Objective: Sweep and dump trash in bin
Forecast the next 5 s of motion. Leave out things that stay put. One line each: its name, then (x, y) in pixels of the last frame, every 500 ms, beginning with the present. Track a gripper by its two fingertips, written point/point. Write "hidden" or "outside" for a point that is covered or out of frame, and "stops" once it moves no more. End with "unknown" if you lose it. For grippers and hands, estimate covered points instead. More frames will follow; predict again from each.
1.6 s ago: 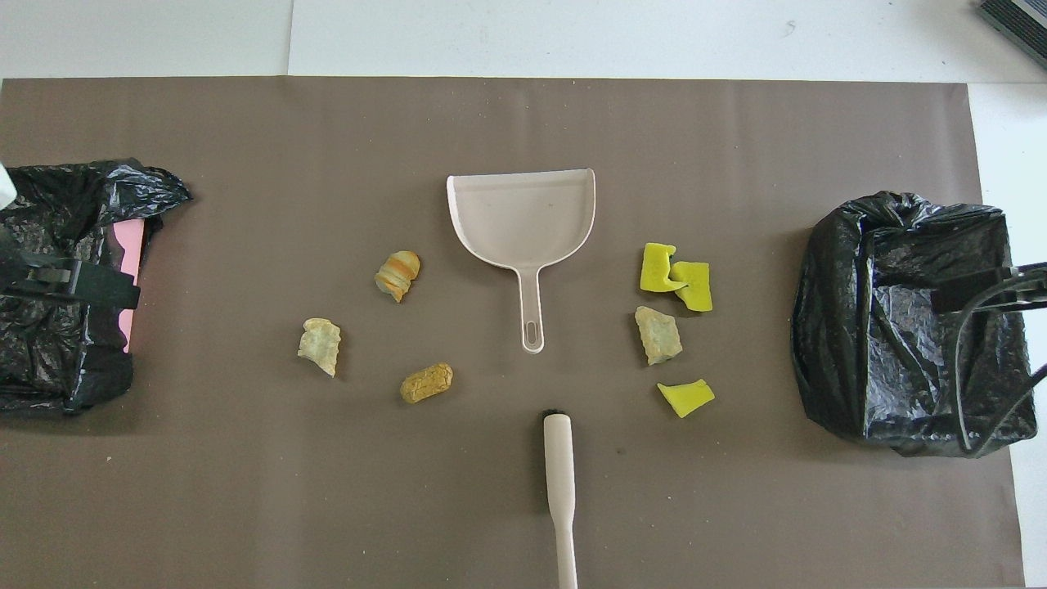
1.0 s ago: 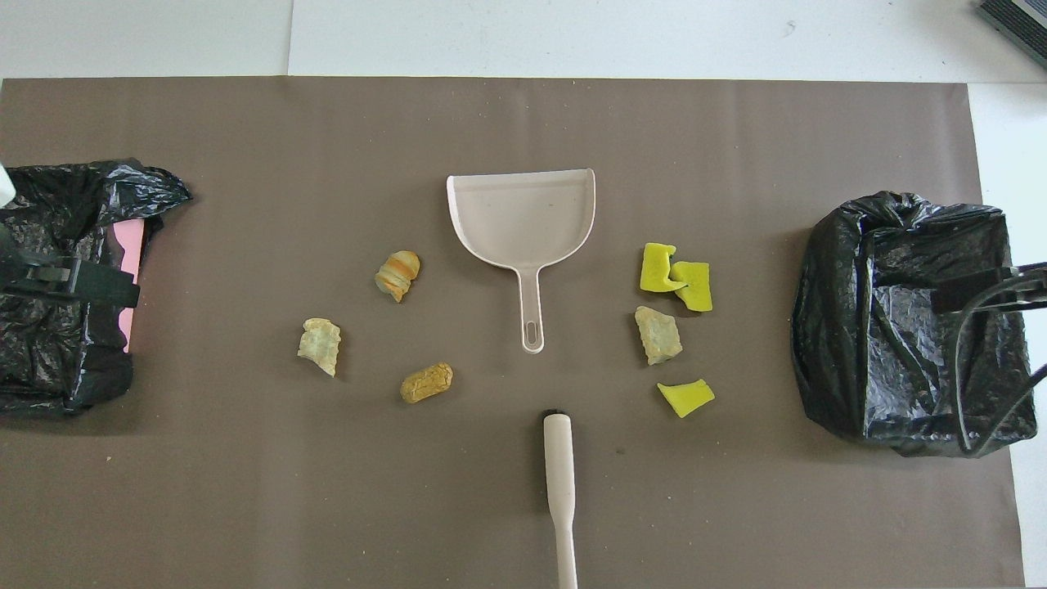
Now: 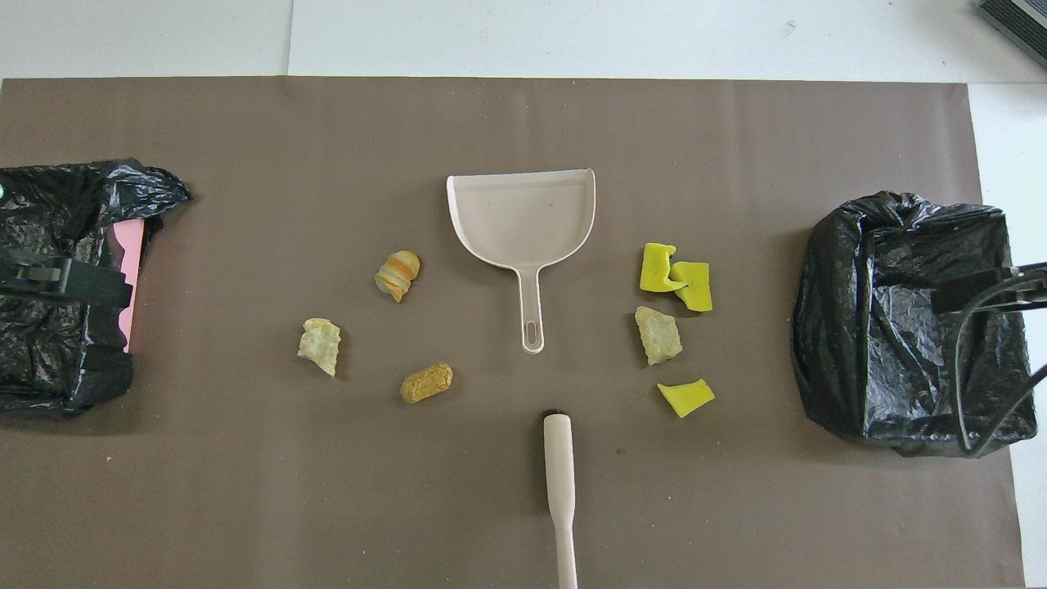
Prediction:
robot's left gripper: (121, 295)/(25, 286) (121, 295)/(25, 286) (124, 295)/(27, 287) (150, 304)/(55, 295) (312, 358)/(223, 354) (442, 434)/(365, 432) (561, 515)/(492, 516) (579, 549)/(515, 547) (590, 559)/(528, 556) (583, 556)/(534, 553) (577, 555)/(540, 553)

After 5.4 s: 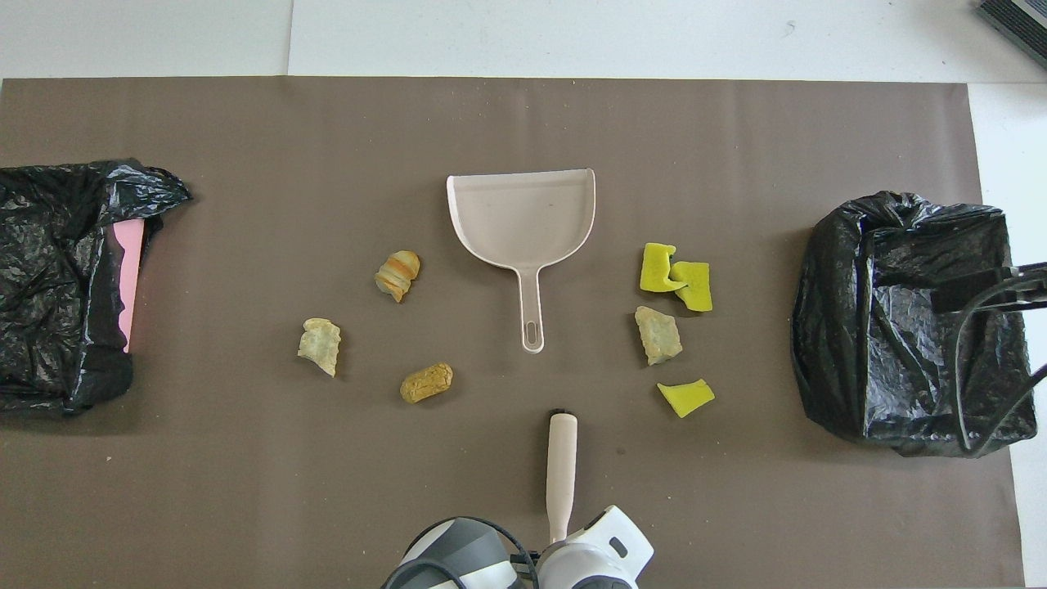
beige hand brush: (560, 514) (547, 512) (477, 480) (397, 454) (319, 431) (274, 422) (297, 423) (357, 420) (349, 387) (304, 337) (280, 291)
pale-bottomed croissant piece: (321, 345) (321, 345) (321, 345) (321, 345) (321, 345) (321, 345) (339, 341) (390, 331) (430, 313) (445, 303) (445, 303)
robot's left gripper: (566, 553)/(549, 552) (541, 534)/(524, 535) (456, 502)/(437, 506) (348, 462)/(329, 472) (311, 456)/(293, 467) (313, 457)/(296, 468) (322, 450)/(305, 460) (369, 445)/(351, 449) (374, 436)/(357, 435) (293, 381)/(276, 375) (235, 309)/(220, 299)
robot's right gripper: (1034, 294)/(940, 301) (1034, 294)/(940, 301) (1034, 294)/(940, 301) (1034, 294)/(940, 301) (1034, 294)/(940, 301) (1034, 294)/(940, 301) (1043, 294)/(948, 300) (928, 285)/(840, 299) (671, 281)/(602, 283) (572, 282)/(510, 283) (562, 297)/(504, 305)

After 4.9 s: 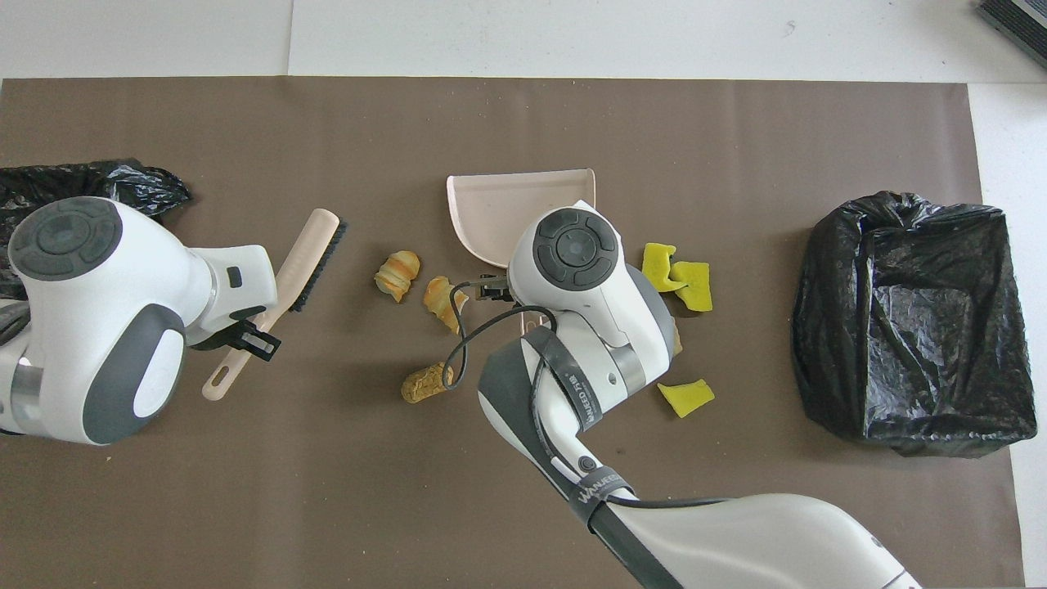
beige dustpan: (523, 232) (523, 231) (562, 199) (598, 215) (580, 317) (587, 330) (586, 341) (572, 350) stops
beige hand brush: (277, 299) (293, 257) (351, 267) (355, 276) (391, 327) (386, 353) (373, 379) (362, 397) (392, 395) (489, 401) (510, 404)
striped croissant piece: (398, 275) (398, 275) (398, 275) (399, 278) (434, 333) (435, 333) (435, 332) (434, 332) (435, 332) (515, 328) (541, 328)
pale-bottomed croissant piece: (445, 303) (445, 303) (445, 303) (445, 303) (472, 337) (473, 339) (473, 339) (473, 339) (473, 339) (551, 332) (578, 329)
golden brown nugget: (427, 383) (427, 383) (427, 383) (427, 383) (427, 383) (427, 383) (427, 383) (427, 383) (437, 380) (529, 382) (570, 382)
robot's left gripper: (240, 322)/(225, 312) (277, 284)/(264, 272) (327, 290)/(317, 277) (332, 310)/(324, 296) (364, 360)/(355, 346) (374, 383)/(358, 376) (368, 422)/(350, 421) (380, 428)/(363, 430) (472, 433)/(456, 436) (550, 437)/(533, 440) (511, 442)/(494, 445)
robot's right gripper: (560, 295)/(501, 300) (550, 301)/(529, 304) (621, 268)/(602, 277) (687, 285)/(677, 303) (672, 335)/(666, 355) (696, 338)/(694, 359) (665, 339)/(665, 360) stops

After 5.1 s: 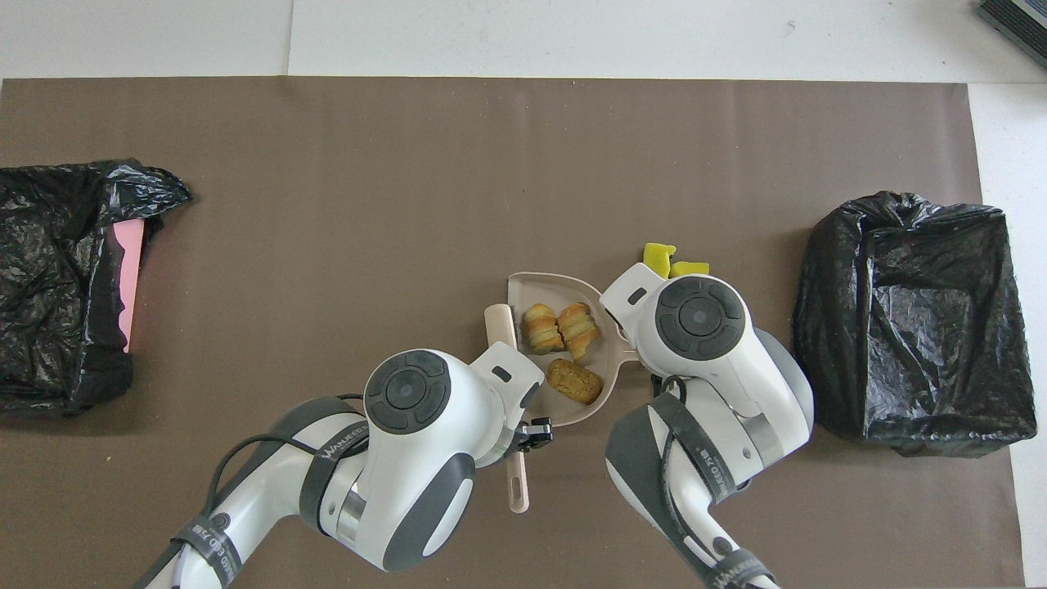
beige dustpan: (569, 350) (647, 297) (772, 271) (948, 286) (1012, 337) (1005, 348) (1019, 350) (1034, 342) (1007, 304) (824, 256) (644, 234)
beige hand brush: (509, 404) (488, 498) (504, 521) (526, 541) (531, 550) stops
striped croissant piece: (542, 329) (616, 274) (735, 247) (903, 258) (956, 308) (922, 327) (886, 344) (883, 345) (883, 345) hidden hidden
pale-bottomed croissant piece: (579, 329) (657, 282) (780, 259) (952, 270) (1005, 313) (971, 324) (942, 330) (916, 345) (916, 345) hidden (916, 345)
golden brown nugget: (574, 381) (644, 333) (759, 311) (922, 323) (963, 370) (912, 388) (901, 402) (901, 398) (901, 398) hidden (901, 398)
robot's left gripper: (501, 451)/(484, 455) (503, 538)/(485, 541) (543, 575)/(526, 579) outside outside (591, 558)/(526, 570) (555, 440)/(481, 443) (388, 361)/(309, 354) (270, 329)/(183, 321) (249, 328)/(159, 323) (176, 316)/(88, 311)
robot's right gripper: (658, 338)/(658, 359) (748, 302)/(746, 324) (980, 276)/(972, 300) outside outside outside outside outside outside (913, 328)/(889, 343) (684, 323)/(660, 327)

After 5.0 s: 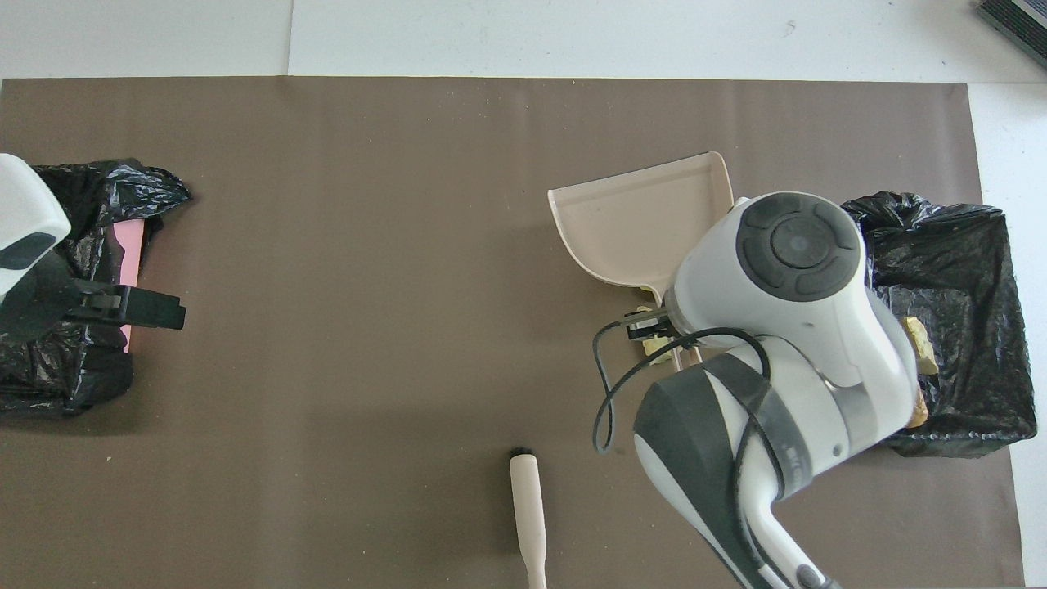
beige dustpan: (649, 234) (528, 229) (511, 232) (504, 247) stops
robot's left gripper: (180, 317)/(91, 312) (135, 284)/(42, 281) (119, 272)/(24, 270) (113, 276)/(18, 274) (76, 275)/outside (172, 278)/(79, 279) (370, 285)/(295, 286) (482, 293)/(418, 293) (544, 323)/(485, 324) (532, 315)/(479, 317) (511, 316)/(494, 316)
robot's right gripper: (693, 323)/(669, 328) (539, 311)/(518, 311) (514, 317)/(494, 317) (533, 308)/(480, 307) (614, 320)/(543, 323) (601, 437)/(530, 443) (577, 546)/(511, 556) outside outside outside outside

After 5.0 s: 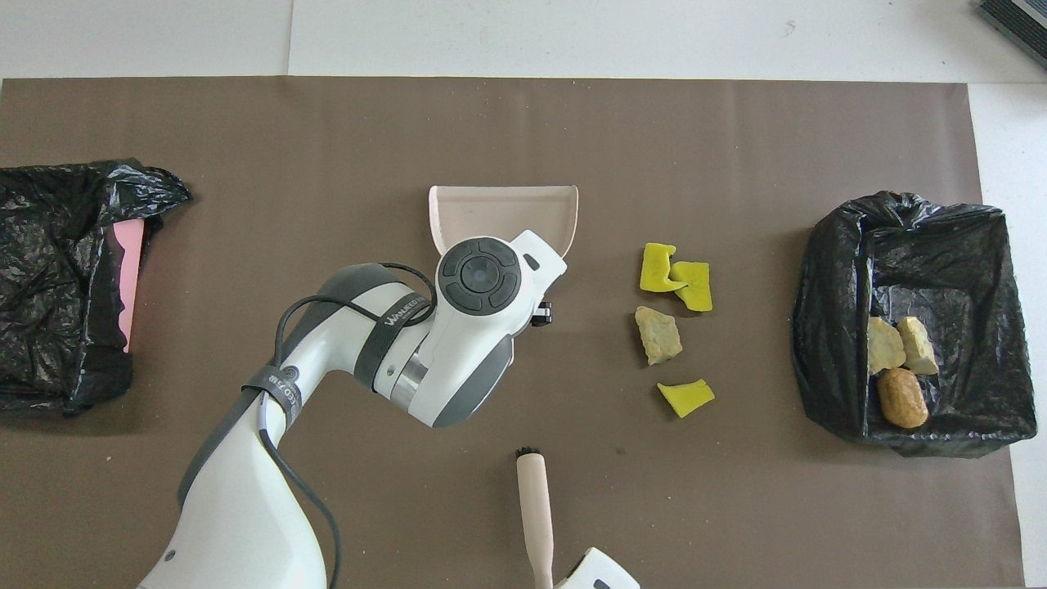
beige dustpan: (504, 247) (504, 245) (504, 245) (500, 239) (483, 233) (453, 266) (464, 305) (471, 324) (483, 345) (489, 356) (488, 363)
beige hand brush: (540, 550) (634, 504) (713, 416) (735, 374) (744, 327) (703, 351) (642, 360) (569, 366) (655, 375) (746, 404) (694, 423)
pale-bottomed croissant piece: (658, 334) (658, 334) (658, 334) (658, 334) (658, 334) (648, 336) (601, 348) (526, 359) (506, 377) (510, 388) (509, 393)
notched yellow sponge piece: (659, 268) (659, 268) (659, 268) (659, 268) (655, 270) (631, 276) (575, 283) (507, 292) (500, 311) (510, 324) (509, 330)
blocky yellow sponge piece: (694, 285) (694, 285) (694, 285) (694, 285) (689, 286) (663, 293) (607, 299) (536, 307) (533, 326) (546, 338) (545, 344)
yellow sponge wedge: (687, 396) (687, 396) (687, 396) (687, 396) (687, 396) (687, 396) hidden hidden (687, 396) (687, 396) (641, 389)
robot's left gripper: (511, 315)/(495, 315) (517, 314)/(488, 315) (522, 313)/(482, 314) (498, 300)/(477, 298) (404, 285)/(387, 274) (374, 304)/(365, 286) (387, 341)/(382, 321) (398, 357)/(394, 337) (407, 372)/(403, 352) (411, 382)/(407, 362) (411, 389)/(407, 369)
robot's right gripper: outside (662, 559)/(643, 560) (762, 432)/(743, 435) (773, 366)/(755, 370) (777, 372)/(760, 376) (718, 396)/(702, 398) (638, 416)/(622, 415) (546, 428)/(530, 425) (680, 421)/(662, 420) (783, 467)/(763, 466) (714, 484)/(697, 483)

